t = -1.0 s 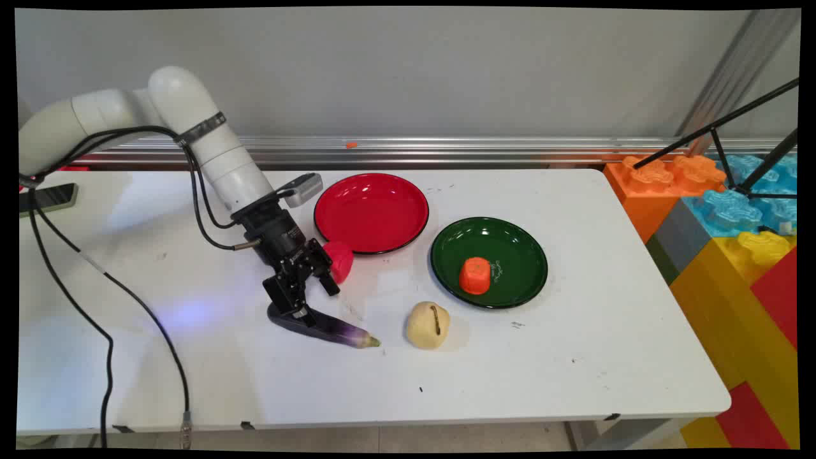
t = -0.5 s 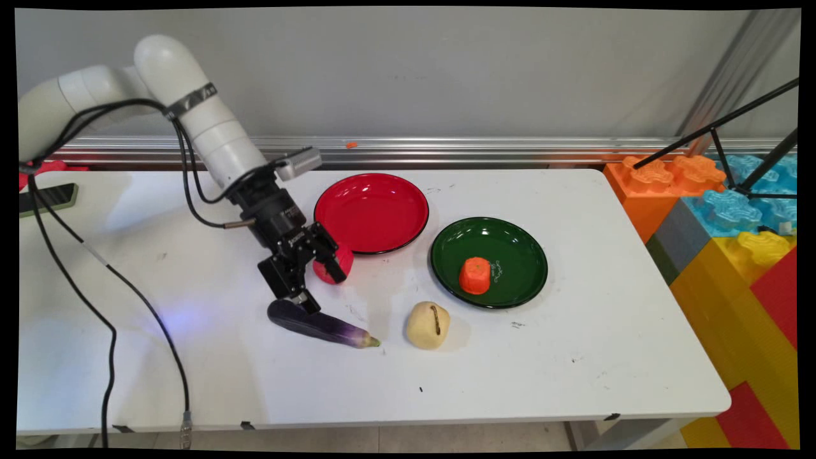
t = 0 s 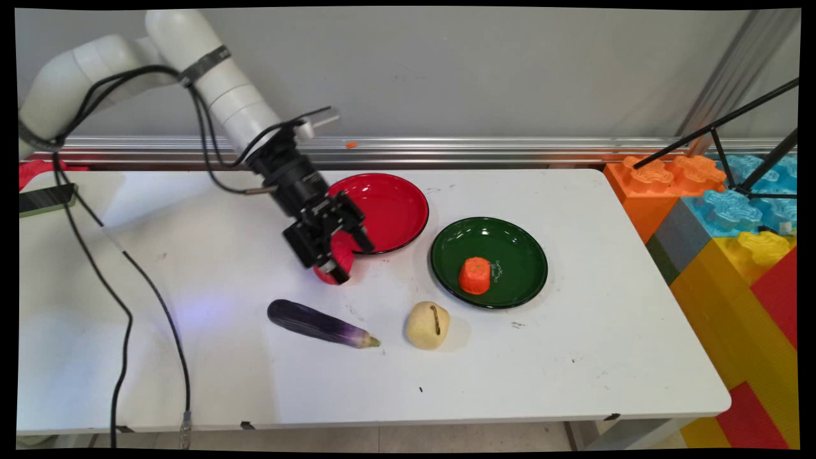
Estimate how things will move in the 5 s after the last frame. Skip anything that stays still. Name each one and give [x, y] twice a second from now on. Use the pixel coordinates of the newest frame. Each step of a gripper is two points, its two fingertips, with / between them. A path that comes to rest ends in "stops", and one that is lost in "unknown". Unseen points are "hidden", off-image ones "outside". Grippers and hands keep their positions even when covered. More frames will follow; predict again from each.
orange carrot piece: [474, 275] [474, 275] [474, 275] [474, 275] [474, 275] [474, 275] [474, 275] [476, 270] [476, 263] [457, 255] [429, 254]
black robot gripper: [342, 279]/[370, 249] [396, 251]/[415, 221] [431, 256]/[447, 226] [463, 265]/[476, 233] [466, 279]/[477, 247] [470, 286]/[480, 255] [474, 288]/[484, 258] [479, 282]/[485, 255] [481, 273]/[483, 249] [462, 265]/[466, 241] [432, 263]/[441, 239]

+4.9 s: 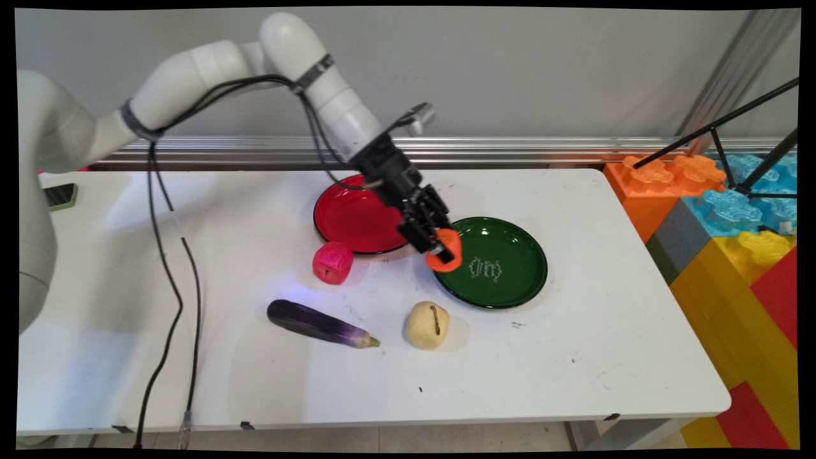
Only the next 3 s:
orange carrot piece: [444, 250] [389, 267] [333, 295] [307, 318] [306, 337] [307, 349] [307, 353]
black robot gripper: [447, 259]/[454, 235] [390, 276]/[406, 253] [331, 304]/[353, 282] [303, 328]/[327, 306] [301, 348]/[326, 326] [302, 360]/[326, 337] [302, 365]/[326, 342]

